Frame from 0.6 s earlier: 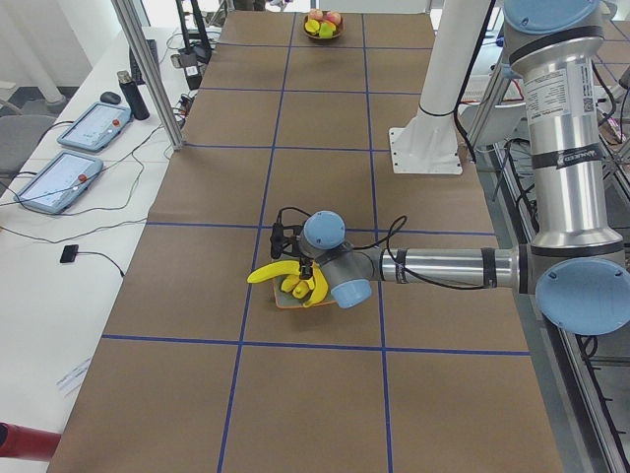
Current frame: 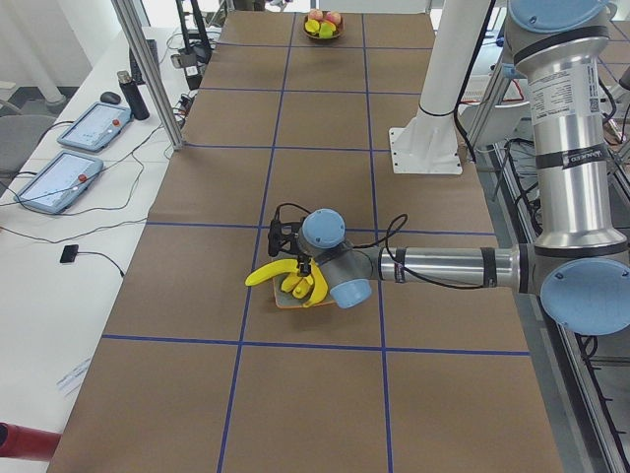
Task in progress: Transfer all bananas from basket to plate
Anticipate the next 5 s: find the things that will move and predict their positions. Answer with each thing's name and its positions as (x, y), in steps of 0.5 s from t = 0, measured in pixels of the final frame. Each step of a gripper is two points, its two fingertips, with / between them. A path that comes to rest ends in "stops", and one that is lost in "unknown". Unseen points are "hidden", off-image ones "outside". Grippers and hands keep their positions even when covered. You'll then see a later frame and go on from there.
robot's left gripper: (300, 265)/(302, 235) (294, 257)/(298, 225) (284, 268)/(294, 237) (271, 300)/(286, 270) (282, 330)/(296, 299) (289, 361)/(300, 326) (293, 361)/(302, 326) (294, 362)/(304, 327) (297, 363)/(306, 328) (303, 366)/(312, 331) (309, 368)/(317, 332)
robot's right gripper: (288, 3)/outside outside outside outside outside outside outside outside (311, 3)/outside stops

